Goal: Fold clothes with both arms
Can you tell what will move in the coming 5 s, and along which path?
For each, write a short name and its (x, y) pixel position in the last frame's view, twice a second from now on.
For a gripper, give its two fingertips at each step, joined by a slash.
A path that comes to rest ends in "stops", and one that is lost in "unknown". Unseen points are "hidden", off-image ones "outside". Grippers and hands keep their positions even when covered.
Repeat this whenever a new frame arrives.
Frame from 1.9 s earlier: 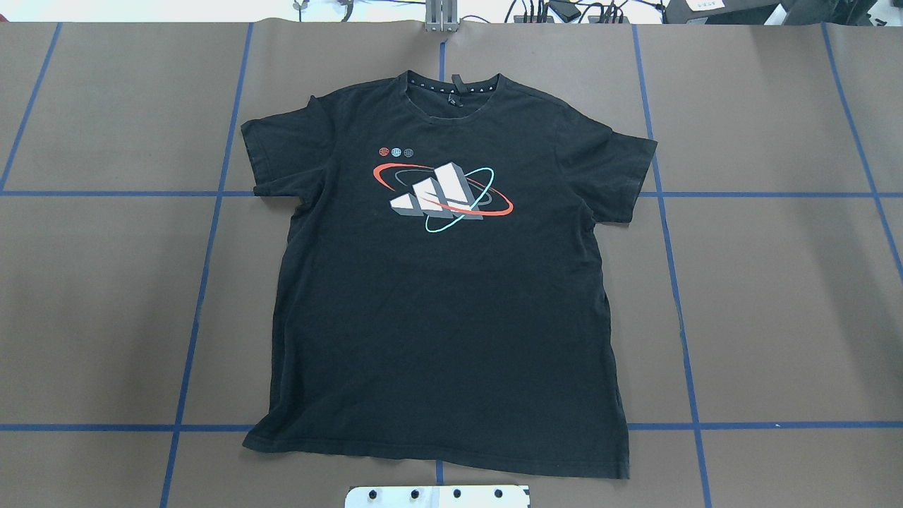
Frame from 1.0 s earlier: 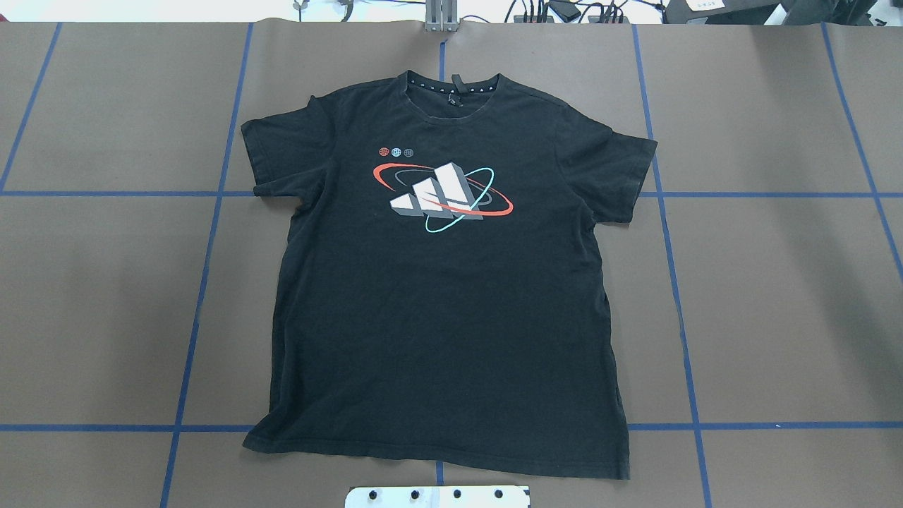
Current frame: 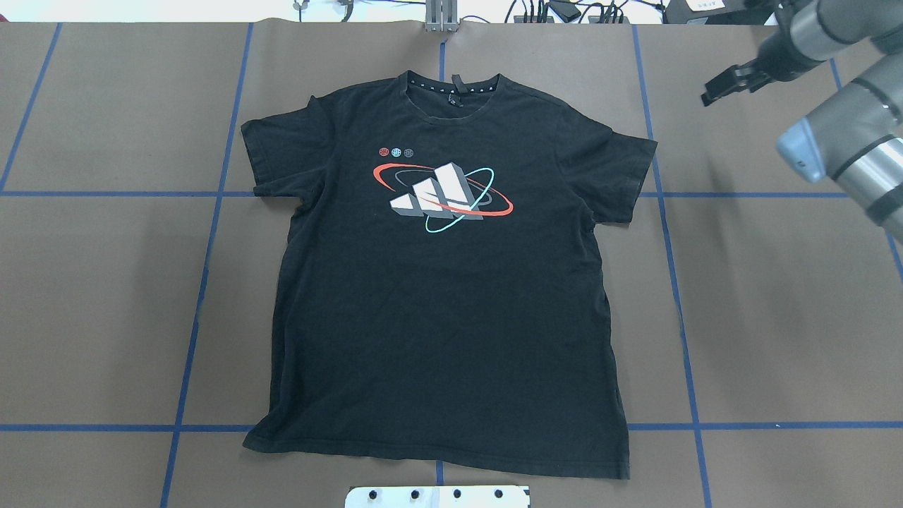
robot's left gripper: outside outside outside outside outside outside outside outside outside (79, 67)/(123, 65) (212, 103)/(252, 97)
robot's right gripper: (707, 101)/(749, 88) (651, 111)/(690, 102) (636, 136)/(671, 128) (634, 150)/(665, 143) (644, 152)/(650, 150) (628, 132)/(628, 131) (558, 119)/(558, 119) (477, 122)/(478, 122) (464, 109)/(492, 110) (501, 57)/(549, 67) (551, 59)/(597, 72)

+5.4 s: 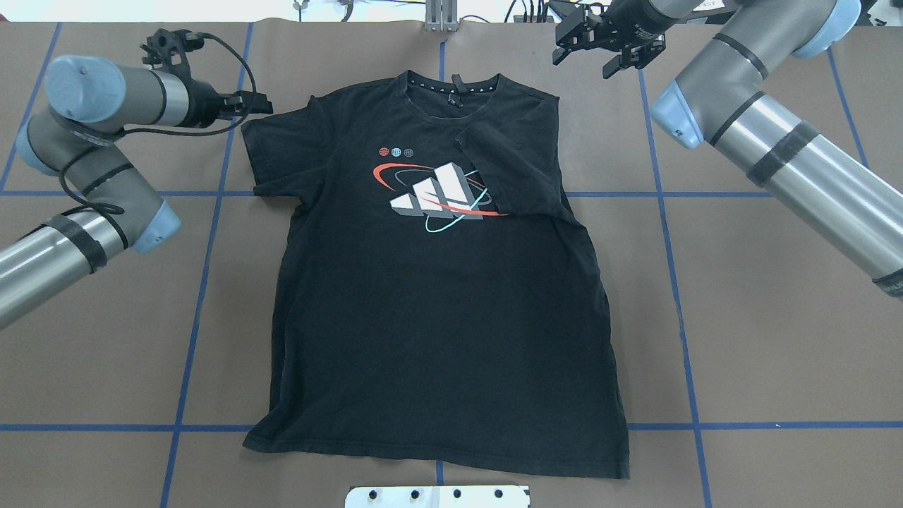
robot's left gripper: (238, 122)/(274, 117) (235, 125)/(270, 121) (236, 126)/(269, 122) (241, 127)/(268, 123) (247, 127)/(267, 124) (257, 118)/(258, 117) (256, 103)/(256, 103) (302, 126)/(303, 126) (387, 131)/(388, 130) (417, 114)/(419, 113) (414, 116)/(435, 99)

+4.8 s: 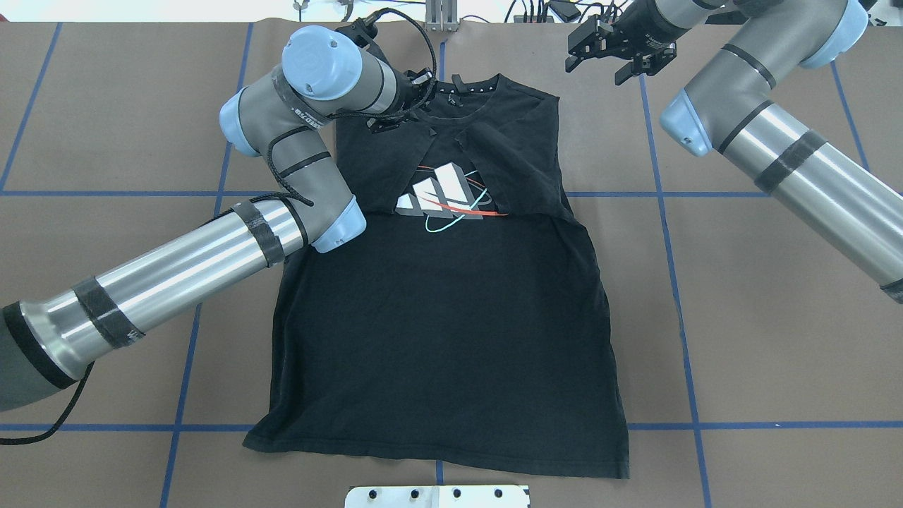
robot's left gripper: (416, 115)/(426, 107) (381, 137)/(420, 107) (281, 204)/(323, 178) (235, 234)/(277, 209) (227, 239)/(269, 214) stops
robot's right gripper: (568, 69)/(613, 80) (578, 85)/(623, 98) (596, 132)/(640, 155) (577, 272)/(625, 289) (573, 399)/(625, 412) (597, 438)/(650, 449) (598, 460)/(650, 469) (601, 473)/(645, 480) (609, 470)/(639, 475) stops

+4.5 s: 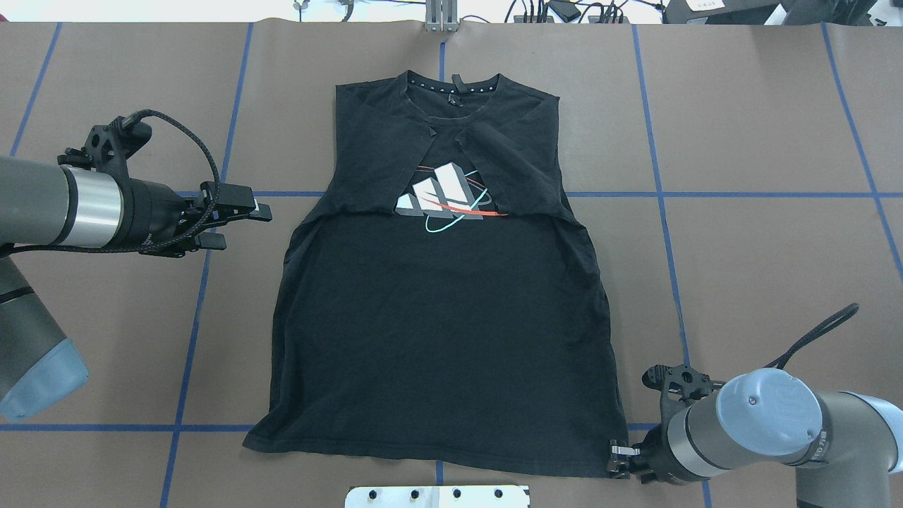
robot's left gripper: (227, 240)/(269, 215) (227, 240)/(269, 215) (227, 240)/(269, 214) (228, 240)/(270, 214) (242, 286)/(285, 265) (240, 350)/(286, 334) (249, 399)/(297, 387) (250, 417)/(299, 406) (249, 428)/(299, 417) (252, 431)/(300, 421) (261, 434)/(296, 427)
robot's right gripper: (613, 471)/(640, 476) (610, 475)/(637, 480) (605, 475)/(630, 480) (616, 464)/(617, 464) (610, 447)/(612, 448) (592, 444)/(594, 444) (585, 438)/(587, 438) (588, 432)/(589, 433) stops

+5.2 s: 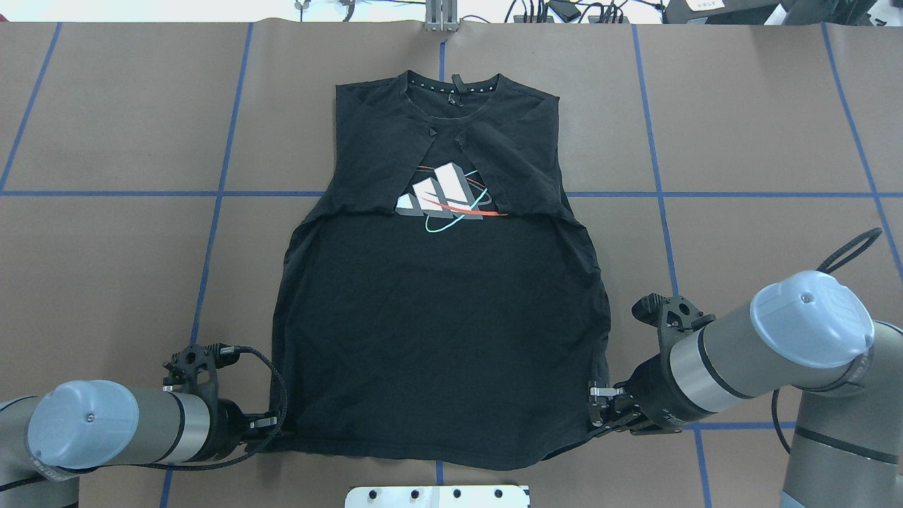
black printed T-shirt: (443, 279) (443, 279) (443, 279) (443, 279) (443, 279) (443, 279) (442, 279) (437, 280) (435, 279) (437, 268) (439, 236)
robot's left gripper: (262, 438)/(295, 432) (261, 443)/(293, 437) (263, 442)/(289, 438) (261, 443)/(284, 439) (256, 444)/(278, 440) (257, 445)/(274, 442) (267, 446)/(268, 446) (255, 449)/(256, 449) (241, 399)/(242, 399) (248, 372)/(248, 372) (215, 330)/(216, 329)
robot's right gripper: (590, 428)/(592, 428) (591, 426)/(593, 427) (592, 424)/(594, 425) (593, 423)/(594, 424) (593, 422)/(594, 423) (593, 422)/(594, 422) (595, 420)/(596, 421) (615, 393)/(616, 394) (646, 359)/(647, 360) (658, 335)/(660, 336) (697, 294)/(698, 295)

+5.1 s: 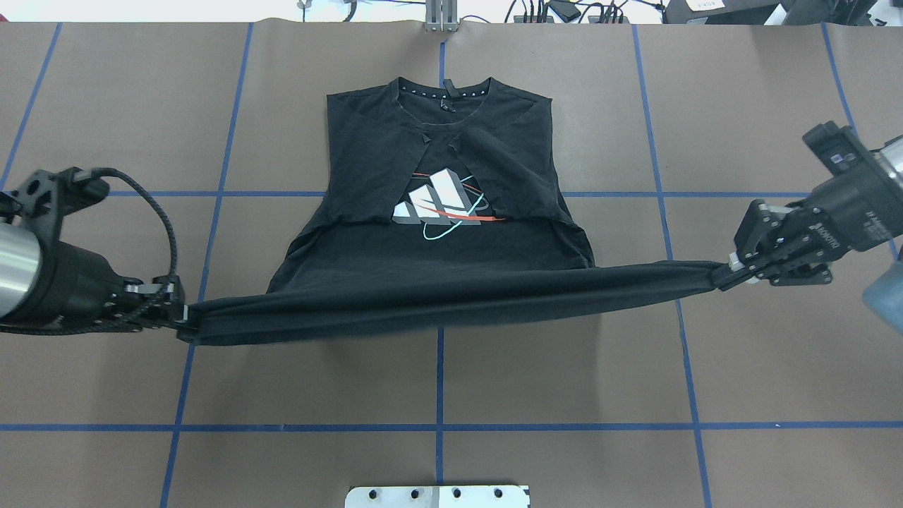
black printed T-shirt: (439, 229) (440, 225) (440, 220) (443, 204) (447, 187) (446, 173) (441, 166) (432, 162) (436, 151) stops
robot's left gripper: (200, 322)/(201, 322) (151, 309)/(152, 309) (180, 302)/(180, 302) (209, 237)/(210, 237) (243, 162)/(244, 161) (262, 87)/(263, 86) (271, 71)/(271, 71) (269, 68)/(270, 67) (259, 73)/(260, 72) (257, 76)/(257, 76) (273, 70)/(274, 69)
robot's right gripper: (709, 285)/(710, 286) (760, 261)/(762, 262) (750, 243)/(752, 245) (712, 191)/(713, 192) (680, 127)/(681, 129) (644, 69)/(646, 70) (601, 65)/(602, 66) (588, 77)/(589, 78) (620, 75)/(621, 76) (627, 77)/(628, 79) (612, 73)/(613, 74)

